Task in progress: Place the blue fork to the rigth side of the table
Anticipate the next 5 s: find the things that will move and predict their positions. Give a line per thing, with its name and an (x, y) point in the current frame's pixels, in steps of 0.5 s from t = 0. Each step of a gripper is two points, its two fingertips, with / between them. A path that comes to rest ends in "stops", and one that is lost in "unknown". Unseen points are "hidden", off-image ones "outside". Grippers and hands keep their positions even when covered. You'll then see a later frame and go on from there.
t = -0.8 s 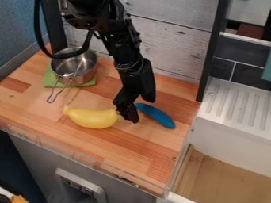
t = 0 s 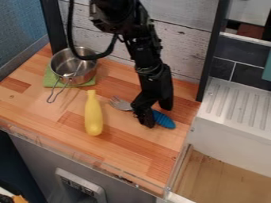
blue-handled fork: (144, 112) (149, 112) (151, 115) (150, 127) (145, 135) (138, 127) (130, 122) (120, 113) (107, 105) (107, 107) (118, 114)
yellow toy banana: (93, 114) (93, 115) (92, 117) (93, 117) (99, 117) (92, 111) (83, 107) (72, 104) (59, 104) (50, 105) (46, 104)
black robot gripper: (150, 126)/(168, 108) (158, 125)/(169, 113) (161, 127)/(171, 116) (162, 140)/(172, 128) (157, 149)/(168, 136) (151, 139)/(161, 126) (143, 132)/(153, 120) (133, 122)/(142, 110) (120, 112)/(127, 101) (120, 116)/(127, 104) (131, 124)/(139, 113)

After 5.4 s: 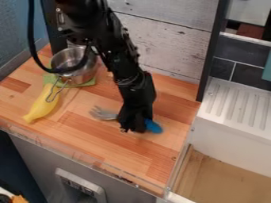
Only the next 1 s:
black robot gripper: (141, 131)/(148, 120) (137, 128)/(149, 109) (135, 126)/(149, 103)

